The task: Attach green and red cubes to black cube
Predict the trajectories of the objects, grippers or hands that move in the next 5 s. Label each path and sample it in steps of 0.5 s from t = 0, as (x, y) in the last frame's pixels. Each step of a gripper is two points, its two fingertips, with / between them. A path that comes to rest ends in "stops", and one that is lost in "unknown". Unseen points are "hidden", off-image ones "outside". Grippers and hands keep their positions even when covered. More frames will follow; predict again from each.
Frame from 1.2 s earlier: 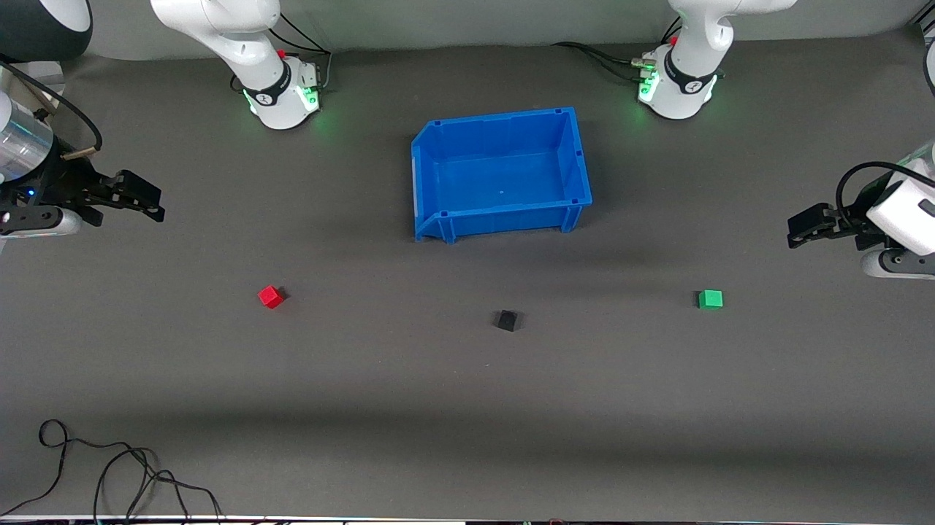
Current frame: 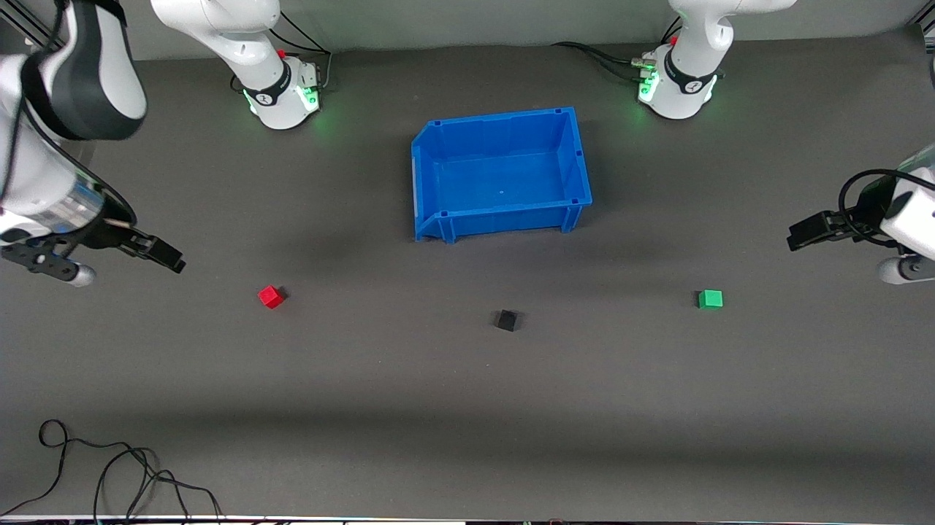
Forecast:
red cube: (270, 296) (270, 296) (270, 296) (270, 296) (270, 296) (270, 296) (274, 298) (310, 302) (371, 307) (423, 312) (464, 311)
green cube: (710, 299) (710, 299) (710, 299) (710, 299) (710, 299) (710, 299) (710, 300) (711, 307) (689, 318) (616, 327) (559, 329)
robot's left gripper: (793, 245)/(850, 237) (808, 263)/(839, 223) (810, 277)/(808, 223) (780, 298)/(774, 252) (747, 306)/(739, 266) (727, 318)/(719, 281) (714, 319)/(708, 287) (715, 313)/(712, 298) (692, 333)/(690, 318) (615, 339)/(616, 324) (552, 344)/(555, 330)
robot's right gripper: (140, 253)/(181, 268) (196, 251)/(209, 288) (239, 270)/(247, 306) (255, 269)/(268, 303) (254, 277)/(269, 309) (262, 285)/(273, 308) (264, 294)/(270, 307) (303, 299)/(307, 314) (375, 304)/(375, 320) (421, 308)/(420, 325) (469, 303)/(467, 319)

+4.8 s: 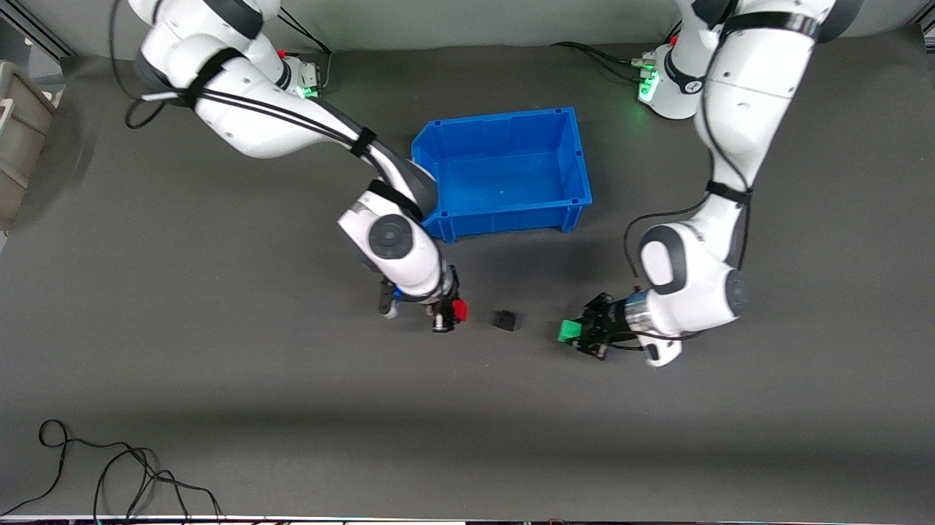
red cube: (457, 309) (474, 313) (482, 317) (485, 319) (487, 316) (485, 312) stops
green cube: (570, 331) (542, 325) (527, 322) (520, 322) stops
robot's left gripper: (568, 342)/(571, 327) (535, 337)/(538, 323) (524, 331)/(527, 318) (519, 332)/(520, 318) (517, 336)/(517, 321) (516, 335)/(517, 321) (513, 338)/(515, 309) (548, 357)/(550, 318) (681, 330)/(699, 292) (761, 282)/(797, 254) (790, 250)/(841, 245)
robot's right gripper: (457, 305)/(455, 321) (475, 305)/(472, 320) (482, 312)/(478, 327) (485, 312)/(482, 328) (488, 308)/(483, 329) (478, 313)/(468, 350) (440, 313)/(430, 353) (373, 297)/(370, 342) (308, 267)/(325, 308) (187, 245)/(226, 271) (75, 220)/(126, 232)

